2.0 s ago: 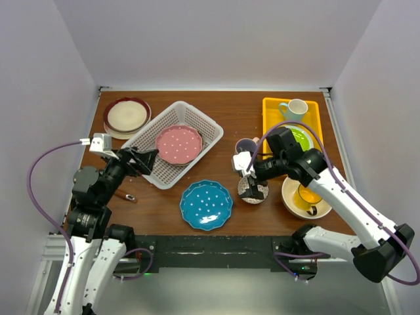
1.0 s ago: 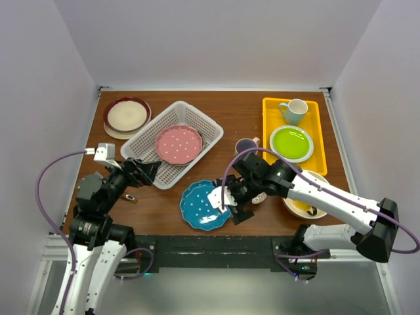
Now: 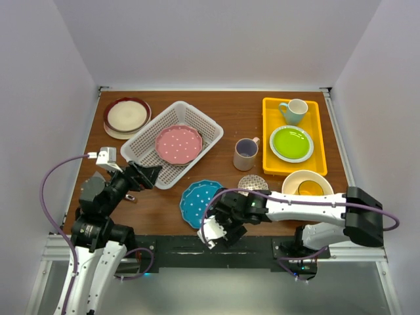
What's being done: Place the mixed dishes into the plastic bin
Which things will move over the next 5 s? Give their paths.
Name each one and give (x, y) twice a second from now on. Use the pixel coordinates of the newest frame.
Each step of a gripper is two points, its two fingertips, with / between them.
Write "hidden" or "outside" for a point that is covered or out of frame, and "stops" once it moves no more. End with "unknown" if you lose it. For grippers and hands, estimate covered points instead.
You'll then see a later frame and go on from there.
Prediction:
blue polka-dot plate: (206, 205) (206, 205) (206, 203) (207, 204) (208, 203) (211, 202) (211, 199) (213, 196) (214, 194) (213, 190) (212, 186)
robot's left gripper: (143, 166)/(161, 166) (143, 167)/(161, 166) (146, 170)/(163, 169) (149, 172)/(165, 169) (156, 174)/(170, 170) (162, 177)/(174, 172) (164, 179)/(176, 174) (167, 180)/(178, 174) (172, 184)/(183, 176) (174, 184)/(185, 176) (182, 189)/(194, 181)
robot's right gripper: (230, 233)/(216, 215) (224, 226)/(219, 219) (220, 224)/(219, 223) (218, 225)/(217, 224) (220, 222)/(220, 222) (221, 219)/(221, 218) (223, 216)/(223, 216) (224, 214)/(224, 213) (225, 212)/(224, 212) (226, 212)/(226, 211) (224, 207)/(224, 207)

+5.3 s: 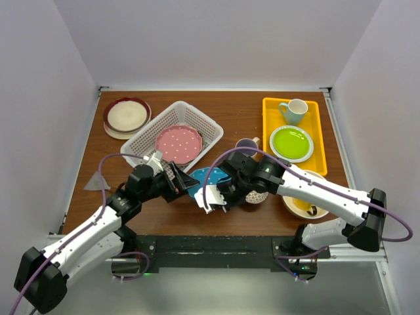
blue polka-dot plate: (212, 184) (211, 176) (211, 173) (210, 177) (208, 172) (203, 163) (201, 157) (197, 152) (192, 146) (187, 141) (182, 135)
robot's left gripper: (186, 191)/(198, 182) (197, 185)/(200, 182) (196, 180)/(199, 177) (194, 177)/(197, 174) (190, 171)/(193, 169) (182, 161)/(185, 158) (181, 155)/(183, 153) (177, 150)/(180, 148) (173, 146)/(176, 144) (168, 142)/(171, 140) (162, 137)/(165, 134)
robot's right gripper: (222, 203)/(222, 203) (222, 200)/(221, 199) (220, 199)/(220, 198) (222, 203)/(215, 187) (227, 198)/(220, 174) (234, 189)/(229, 161) (235, 184)/(235, 156) (236, 184)/(238, 157) (237, 191)/(238, 165) (237, 194)/(238, 168) (238, 194)/(238, 168)

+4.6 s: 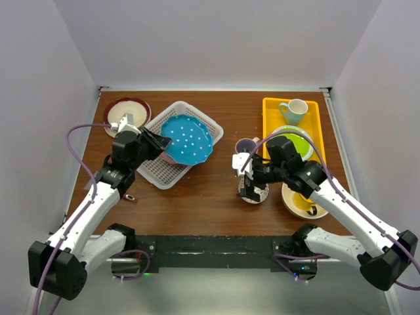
blue polka-dot plate: (186, 140) (181, 134) (180, 131) (181, 135) (183, 136) (184, 136) (185, 139) stops
robot's left gripper: (166, 141)/(170, 138) (161, 136)/(164, 133) (161, 133)/(164, 130) (164, 138)/(167, 135) (166, 138)/(168, 134) (167, 139)/(169, 136) (164, 142)/(171, 134) (160, 143)/(170, 134) (156, 144)/(168, 135) (150, 138)/(164, 129) (142, 137)/(160, 128)

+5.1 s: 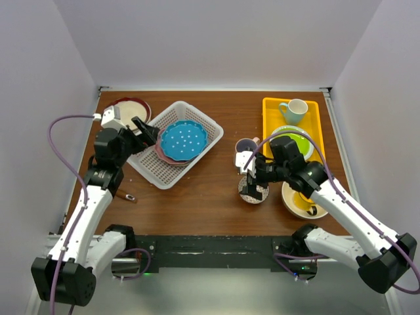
robot's left gripper: (139, 137)/(158, 129) (136, 135)/(156, 130) (139, 133)/(159, 129) (140, 132)/(160, 127) (132, 128)/(151, 122) (113, 137)/(123, 124) (103, 132)/(111, 119) (104, 133)/(111, 123) (109, 130)/(113, 125) stops
robot's right gripper: (240, 192)/(241, 166) (238, 186)/(240, 160) (235, 177)/(240, 152) (233, 168)/(241, 145) (237, 160)/(247, 139) (230, 157)/(238, 136) (229, 160)/(235, 139) stops

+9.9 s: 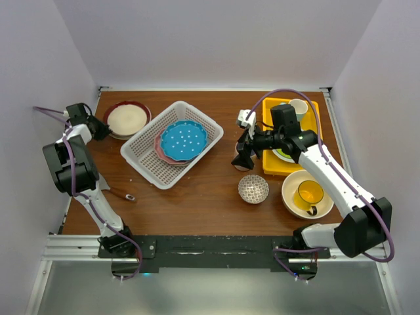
cream plate with dark red rim: (127, 118) (127, 118) (127, 119) (126, 118) (126, 113) (126, 107) (125, 103) (125, 98) (130, 95) (144, 95) (159, 101)
robot's left gripper: (109, 132)/(110, 130) (109, 132)/(110, 130) (110, 131)/(110, 130) (108, 127)/(108, 126) (107, 120)/(107, 119) (105, 115)/(106, 114) (104, 111)/(105, 110) (105, 108)/(105, 106) (109, 105)/(110, 103) (121, 105)/(122, 103) (135, 110)/(136, 109)
robot's right gripper: (232, 162)/(238, 142) (232, 162)/(238, 141) (233, 162)/(239, 141) (233, 162)/(239, 141) (233, 162)/(239, 141) (233, 162)/(239, 142) (234, 162)/(240, 142) (233, 162)/(239, 142) (233, 162)/(239, 141) (227, 150)/(233, 131) (222, 137)/(230, 121)

